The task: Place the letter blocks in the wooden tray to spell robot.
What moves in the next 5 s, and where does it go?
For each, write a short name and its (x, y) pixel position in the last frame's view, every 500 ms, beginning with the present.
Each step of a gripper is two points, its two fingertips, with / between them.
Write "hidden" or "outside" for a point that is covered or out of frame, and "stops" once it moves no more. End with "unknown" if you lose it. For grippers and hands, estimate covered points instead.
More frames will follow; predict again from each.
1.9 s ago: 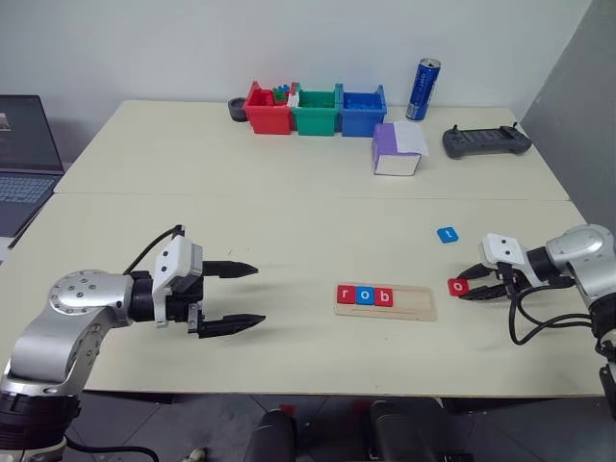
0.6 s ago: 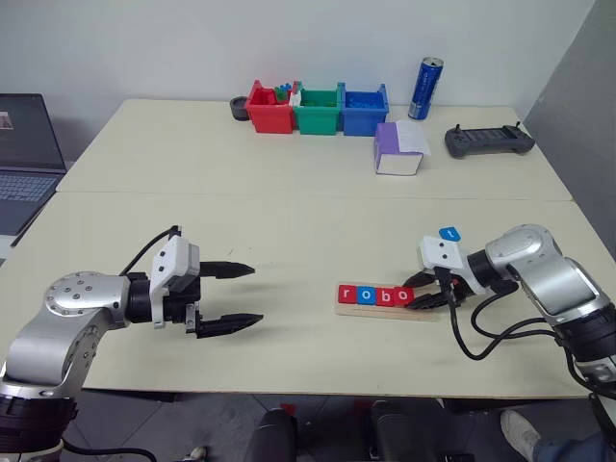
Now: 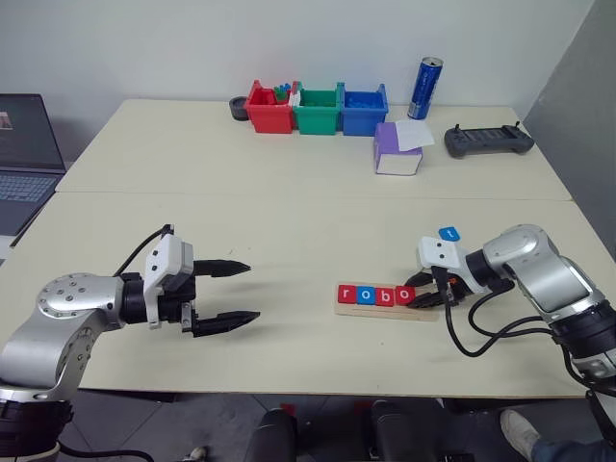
red letter r block: (346, 295) (346, 295) (349, 298) (353, 306) stops
right gripper: (404, 285)/(406, 306) (402, 287)/(404, 308) (400, 285)/(403, 314) (403, 274)/(408, 314) (410, 275)/(414, 309) (410, 294)/(411, 297) (409, 292)/(410, 296) (420, 266)/(422, 269) (446, 241)/(447, 244) (451, 234)/(455, 241) (452, 230)/(452, 240)

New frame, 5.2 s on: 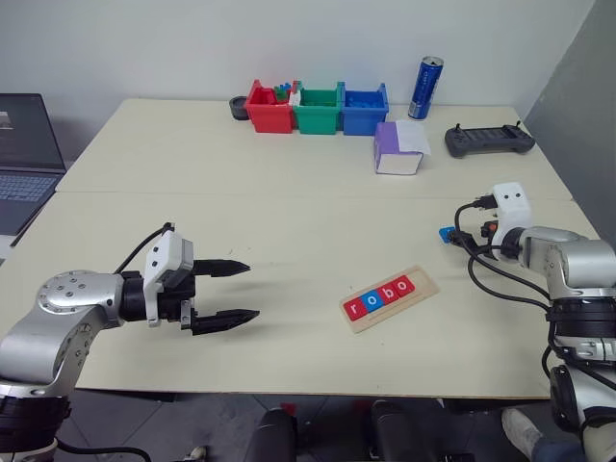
blue letter t block: (449, 235) (448, 234) (449, 234) (451, 234) (453, 235) (460, 239) (486, 258) (502, 278) (498, 280) (493, 280) (492, 280)
left gripper: (250, 268)/(260, 312) (250, 267)/(260, 311) (250, 269)/(260, 313) (249, 267)/(259, 312) (248, 267)/(259, 311) (249, 266)/(260, 310) (255, 263)/(263, 306) (259, 261)/(266, 304) stops
right gripper: (450, 229)/(449, 240) (444, 227)/(441, 239) (442, 228)/(438, 238) (446, 230)/(442, 238) (449, 231)/(445, 239) (456, 235)/(453, 243) (482, 254)/(478, 263) (496, 272)/(488, 282) (491, 269)/(473, 280) (505, 252)/(489, 281) (501, 258)/(500, 294)

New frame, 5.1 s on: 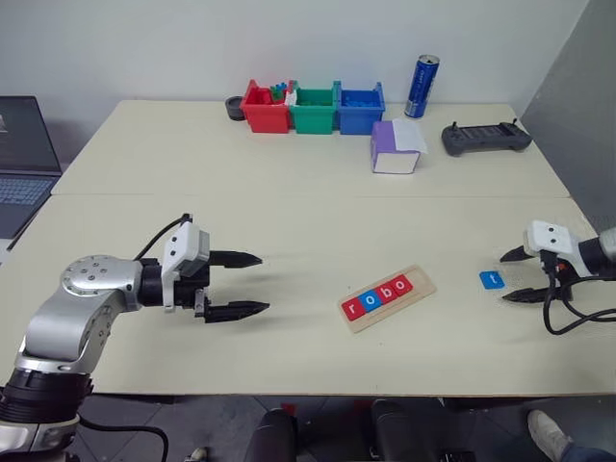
blue letter t block: (492, 280) (492, 280) (492, 280) (492, 280) (490, 280) (488, 280) (485, 280) (472, 274) (443, 260) (422, 265) (415, 271)
left gripper: (263, 261)/(269, 305) (254, 265)/(263, 308) (253, 264)/(264, 308) (253, 267)/(263, 310) (252, 266)/(262, 309) (249, 265)/(260, 309) (246, 264)/(258, 308) (247, 263)/(258, 306) (247, 262)/(259, 305) (247, 267)/(259, 310) (247, 268)/(260, 312)
right gripper: (500, 261)/(501, 297) (489, 266)/(494, 302) (484, 265)/(492, 302) (485, 265)/(494, 302) (485, 264)/(492, 301) (484, 264)/(490, 299) (483, 271)/(486, 293) (472, 265)/(474, 284) (440, 250)/(446, 270) (418, 255)/(428, 274) (410, 261)/(421, 280)

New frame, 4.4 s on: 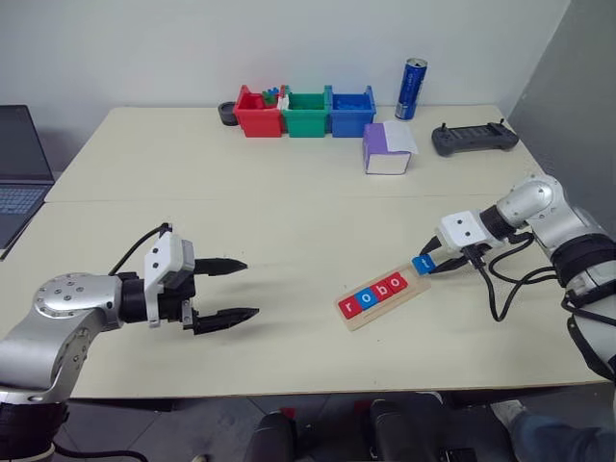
blue letter t block: (423, 264) (416, 270) (414, 274) (410, 273) (414, 273) (413, 273) (400, 275) stops
right gripper: (420, 254)/(429, 273) (412, 260)/(422, 279) (409, 265)/(421, 283) (404, 264)/(416, 282) (409, 264)/(421, 282) (408, 264)/(420, 282) (395, 265)/(406, 283) (398, 267)/(410, 284) (394, 264)/(406, 282) (397, 252)/(408, 273) (399, 240)/(409, 264)

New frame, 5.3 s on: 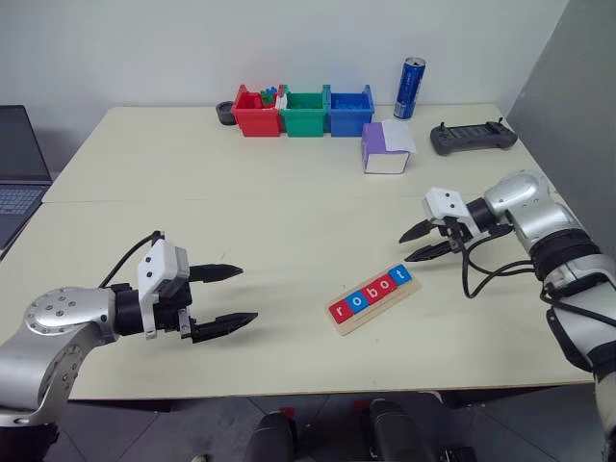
blue letter t block: (399, 275) (401, 276) (401, 277) (402, 277) (402, 277) (403, 277) (404, 277) hidden hidden hidden (412, 286)
red letter r block: (341, 311) (341, 311) (341, 311) (342, 311) (343, 311) (343, 311) (341, 307) (339, 297) (338, 283) stops
blue letter o block: (357, 301) (357, 301) (357, 301) (358, 301) (359, 301) (360, 301) (359, 300) (357, 293) (356, 284) stops
right gripper: (398, 243)/(404, 261) (397, 254)/(400, 264) (396, 264)/(398, 268) (393, 290)/(395, 294) (390, 316)/(392, 320) (369, 330)/(371, 333) (358, 330)/(360, 333) (353, 321)/(355, 325) (349, 312)/(351, 316) (414, 287)/(414, 302) (487, 258)/(485, 294)

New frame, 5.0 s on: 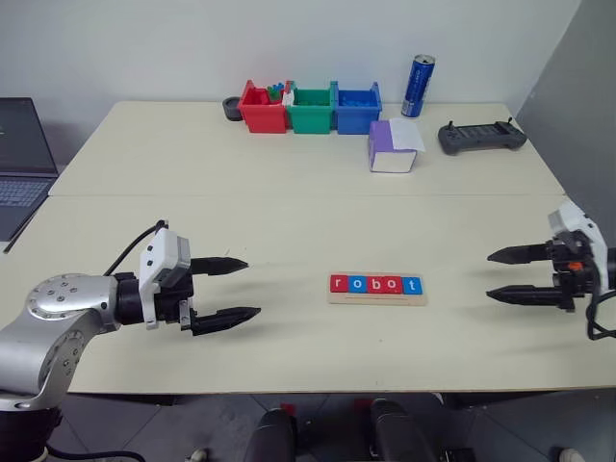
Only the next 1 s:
right gripper: (487, 258)/(485, 294) (493, 250)/(491, 286) (499, 243)/(497, 279)

